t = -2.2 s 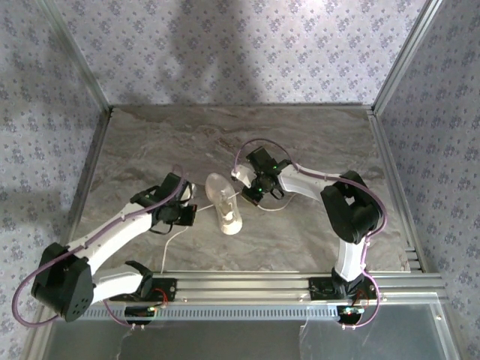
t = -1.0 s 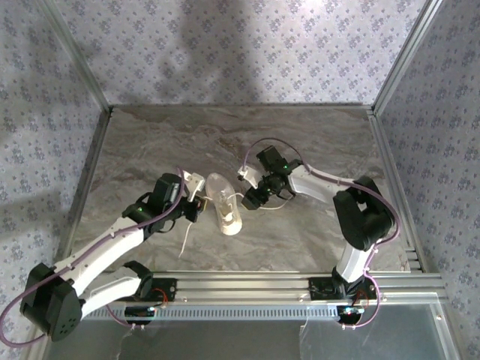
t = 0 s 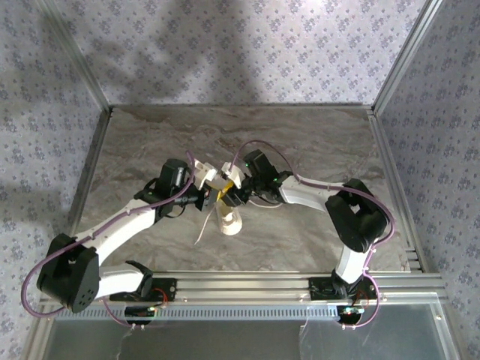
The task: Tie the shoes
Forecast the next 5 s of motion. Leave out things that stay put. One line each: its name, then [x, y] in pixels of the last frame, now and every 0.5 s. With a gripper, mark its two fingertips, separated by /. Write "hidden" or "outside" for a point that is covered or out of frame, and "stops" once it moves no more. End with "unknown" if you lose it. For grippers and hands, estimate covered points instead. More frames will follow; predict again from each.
white shoelace end: [257, 202] [256, 202] [256, 202] [256, 202] [256, 203] [257, 203] [258, 203] [258, 203] [258, 203] [241, 183] [217, 178]
robot's left gripper: [220, 192]/[220, 192] [216, 191]/[220, 194] [208, 199]/[213, 204] [214, 201]/[216, 204] [215, 201]/[217, 203] [217, 191]/[217, 191] [220, 192]/[220, 192] [224, 195]/[224, 195] [228, 196]/[228, 196] [227, 199]/[227, 199] [226, 209]/[226, 209]
robot's right gripper: [221, 198]/[224, 191] [222, 196]/[222, 196] [222, 197]/[222, 197] [222, 197]/[222, 197] [222, 197]/[222, 197] [222, 197]/[222, 197] [238, 197]/[245, 188] [273, 198]/[288, 197] [279, 198]/[289, 199] [252, 164]/[252, 164] [178, 176]/[183, 174]

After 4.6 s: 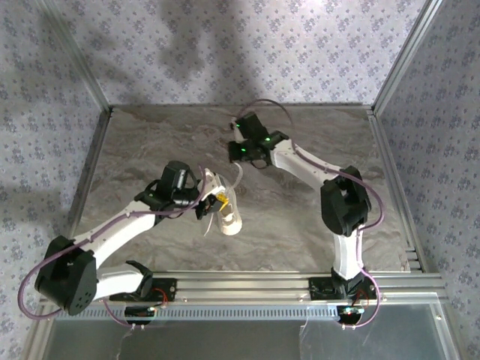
white shoelace end: [237, 178] [212, 178] [202, 196] [200, 199] [200, 199] [200, 199] [200, 199] [199, 200] [198, 200] [200, 198] [209, 200]
robot's left gripper: [227, 202]/[227, 202] [225, 209]/[225, 209] [219, 202]/[219, 202] [220, 199]/[220, 199] [221, 198]/[221, 198] [219, 195]/[220, 198] [185, 181]/[193, 186] [171, 204]/[178, 210] [166, 201]/[173, 207] [171, 204]/[171, 204] [199, 203]/[199, 203]
robot's right gripper: [231, 154]/[231, 154] [179, 176]/[187, 173] [226, 153]/[235, 148] [225, 201]/[229, 187] [221, 210]/[223, 196] [218, 201]/[218, 201] [221, 200]/[221, 199] [220, 199]/[220, 199] [218, 201]/[218, 201] [217, 198]/[217, 198] [217, 192]/[217, 192]

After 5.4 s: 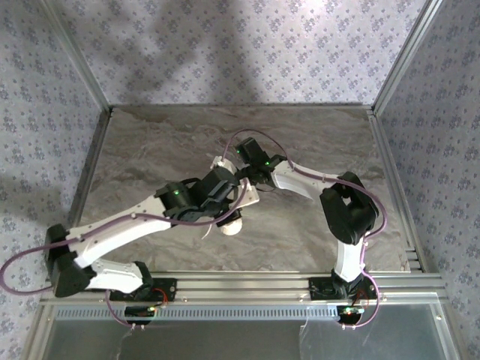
white shoelace end: [225, 203] [241, 210] [249, 217] stops
robot's left gripper: [239, 205]/[239, 205] [258, 207]/[258, 207] [250, 206]/[253, 216] [203, 188]/[210, 193] [209, 186]/[214, 190] [215, 187]/[219, 191] [219, 192]/[220, 193] [216, 193]/[216, 193] [214, 192]/[214, 192] [213, 194]/[213, 194] [205, 191]/[205, 191]
robot's right gripper: [215, 193]/[215, 193] [218, 193]/[218, 193] [217, 193]/[217, 193] [217, 198]/[217, 198] [217, 200]/[217, 200] [217, 200]/[217, 200] [218, 201]/[218, 201] [224, 199]/[226, 191] [222, 196]/[225, 189] [220, 202]/[223, 196] [222, 199]/[222, 198]

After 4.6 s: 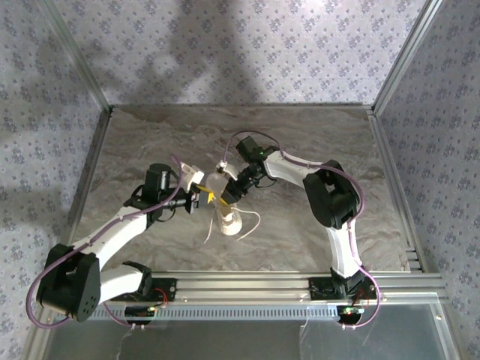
robot's left gripper: [212, 194]/[212, 194] [205, 192]/[205, 192] [203, 194]/[203, 194] [202, 186]/[207, 188] [209, 180]/[213, 189] [221, 190]/[222, 204] [222, 195]/[222, 209] [223, 193]/[224, 206] [225, 193]/[226, 204] [224, 191]/[224, 202] [219, 185]/[223, 195]

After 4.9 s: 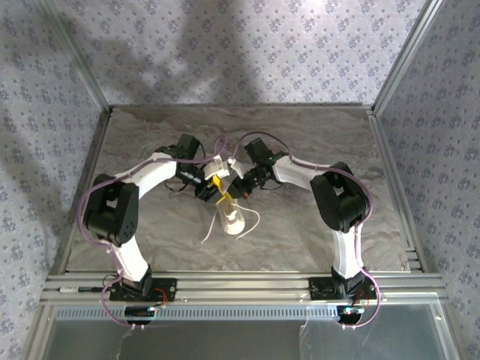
robot's left gripper: [222, 187]/[224, 198] [222, 184]/[227, 195] [217, 190]/[222, 200] [211, 194]/[217, 202] [208, 201]/[209, 202] [193, 191]/[209, 209] [181, 179]/[201, 193] [218, 184]/[224, 195] [217, 196]/[218, 196] [218, 190]/[224, 205] [224, 192]/[228, 210]

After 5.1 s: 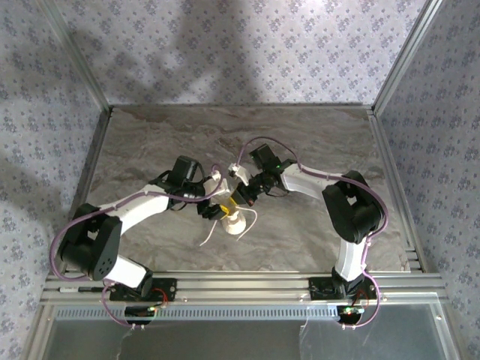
robot's left gripper: [224, 192]/[229, 211] [229, 192]/[232, 210] [229, 193]/[234, 206] [223, 196]/[231, 208] [221, 201]/[229, 209] [222, 200]/[228, 206] [218, 196]/[224, 202] [219, 197]/[226, 205] [221, 197]/[227, 204] [224, 197]/[226, 200] [226, 199]/[227, 199]

